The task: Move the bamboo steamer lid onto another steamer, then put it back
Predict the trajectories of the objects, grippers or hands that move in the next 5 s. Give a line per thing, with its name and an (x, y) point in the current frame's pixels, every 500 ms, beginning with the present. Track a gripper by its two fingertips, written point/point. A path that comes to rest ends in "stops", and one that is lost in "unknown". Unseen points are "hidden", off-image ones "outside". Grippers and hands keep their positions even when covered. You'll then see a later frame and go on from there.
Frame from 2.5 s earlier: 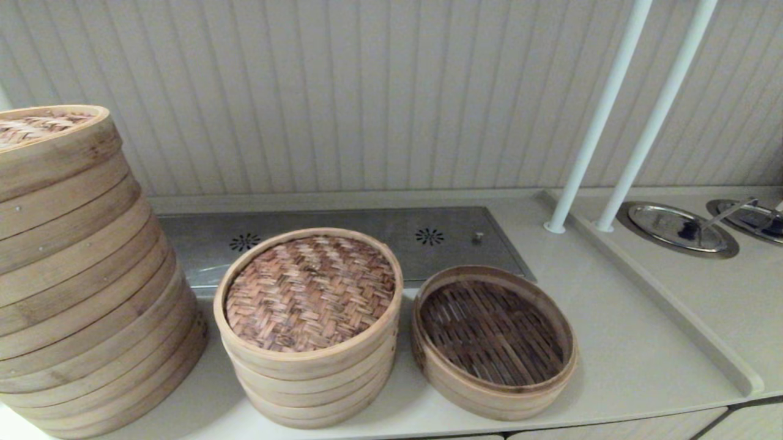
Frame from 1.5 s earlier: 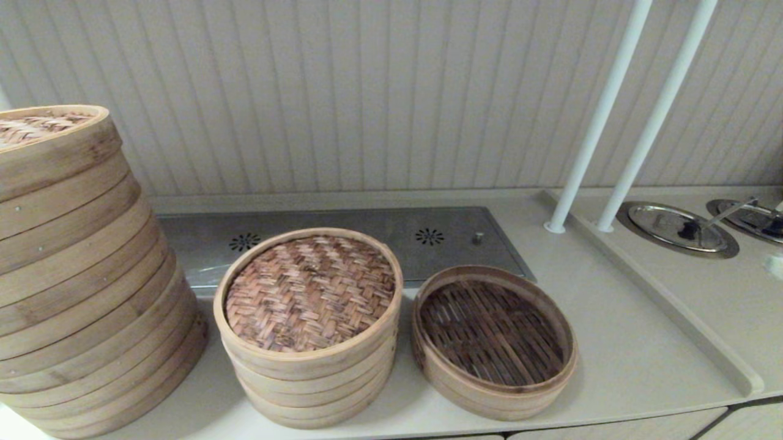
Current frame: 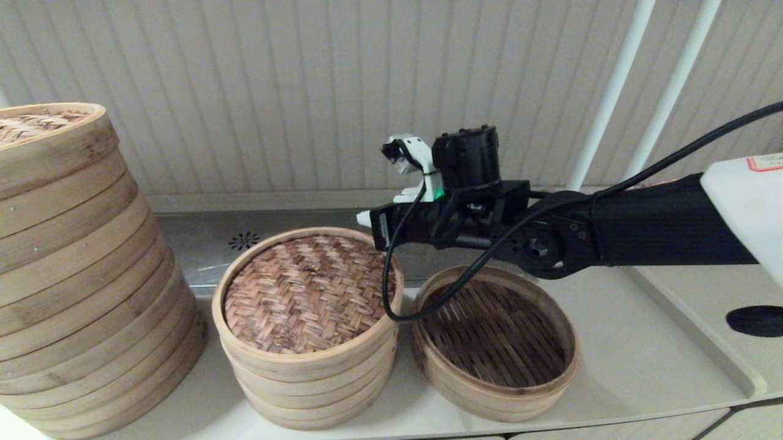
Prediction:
robot's right gripper: (358, 217)/(360, 216) (323, 237)/(348, 225) (298, 259)/(339, 238) (291, 273)/(337, 248) (297, 272)/(331, 253) (312, 268)/(314, 267) (315, 260)/(317, 259) (317, 242)/(319, 241) (308, 266)/(329, 253) (299, 279)/(337, 254) (293, 284)/(337, 254)

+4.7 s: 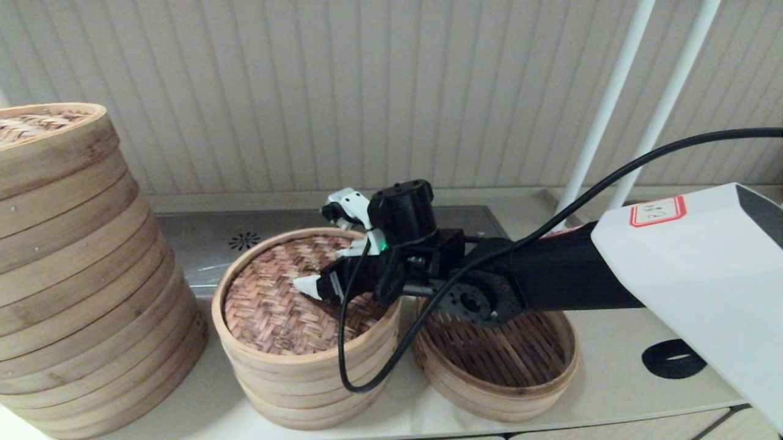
woven bamboo steamer lid: (308, 302) (308, 302) (308, 302) (308, 301) (308, 299) (313, 291) (318, 282) (325, 272) (368, 252) (429, 247) (491, 259)
robot's right gripper: (296, 281)/(337, 254) (295, 285)/(336, 256) (315, 275)/(318, 273) (315, 273)/(317, 272) (315, 262)/(317, 261) (316, 252)/(319, 251) (318, 242)/(320, 240) (322, 233)/(325, 231) (359, 210)/(361, 209) (424, 200)/(426, 199) (485, 219)/(487, 219)

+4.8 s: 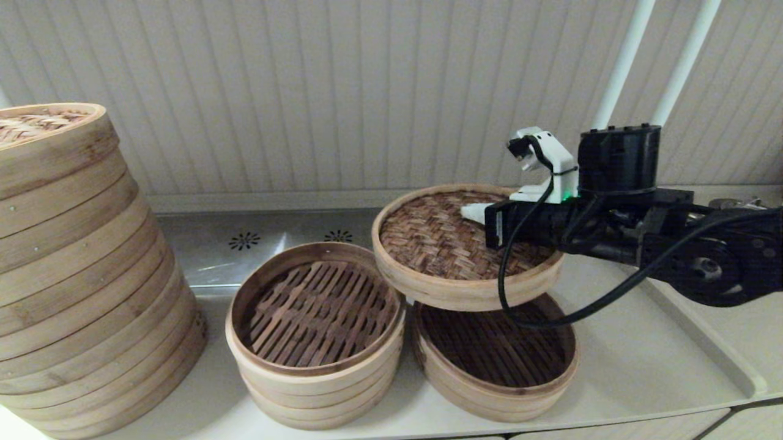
woven bamboo steamer lid: (469, 247) (517, 272) (528, 278) (514, 288) (504, 301) (499, 308) (500, 311) (504, 316) (503, 321) stops
robot's right gripper: (462, 209)/(464, 208) (515, 237)/(517, 236) (523, 240)/(525, 239) (508, 254)/(510, 253) (499, 266)/(501, 266) (495, 275)/(497, 275) (498, 276)/(499, 275) (501, 280)/(503, 280) (501, 294)/(503, 293) (501, 298)/(503, 298) (496, 299)/(506, 295)

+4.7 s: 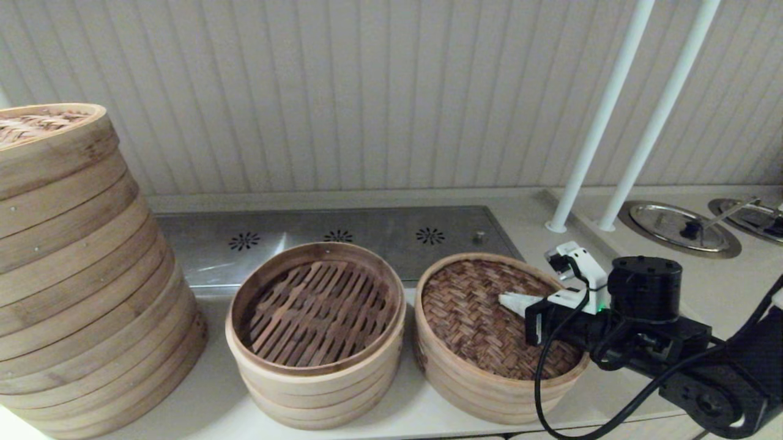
robot's right gripper: (500, 298)/(502, 297) (490, 299)/(512, 290) (493, 282)/(530, 269) (580, 238)/(582, 238) outside outside outside outside outside outside outside

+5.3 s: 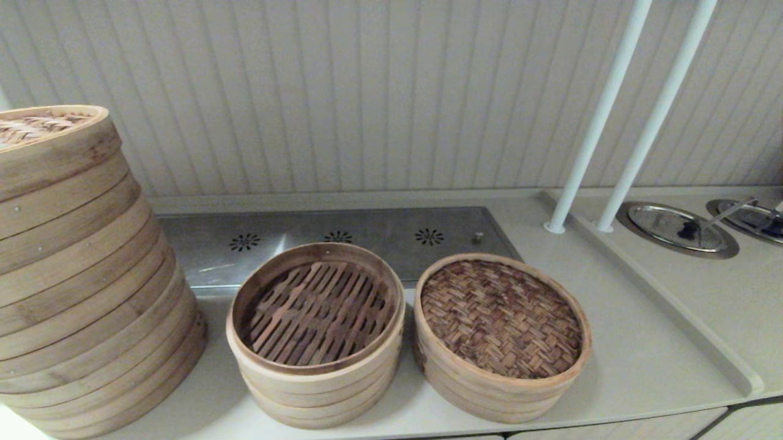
robot's right gripper: outside (643, 206)/(646, 206) (560, 248)/(562, 248) (517, 278)/(543, 270) (489, 296)/(529, 281) (478, 301)/(523, 285) (477, 305)/(519, 289) (495, 302)/(497, 301) (493, 305)/(496, 304) (492, 292)/(495, 291) (496, 289)/(499, 288)

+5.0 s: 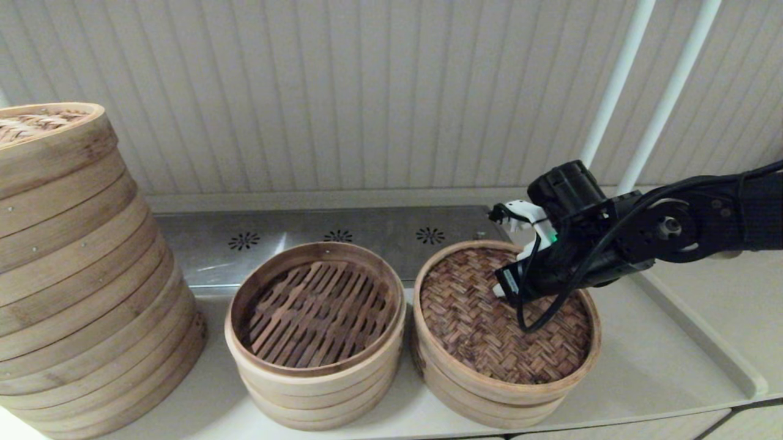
woven bamboo steamer lid: (507, 321) (513, 316) (516, 313) (519, 310) (515, 296) (496, 263) (448, 245) (402, 243) (366, 248) (346, 265) (324, 276)
robot's right gripper: (496, 289)/(499, 288) (503, 282)/(505, 281) (507, 280)/(509, 279) (507, 274)/(509, 273) (506, 260)/(509, 259) (490, 228)/(492, 227) (447, 205)/(449, 204) (398, 207)/(401, 205) (366, 208)/(368, 206) (346, 227)/(348, 225) (325, 237)/(326, 235)

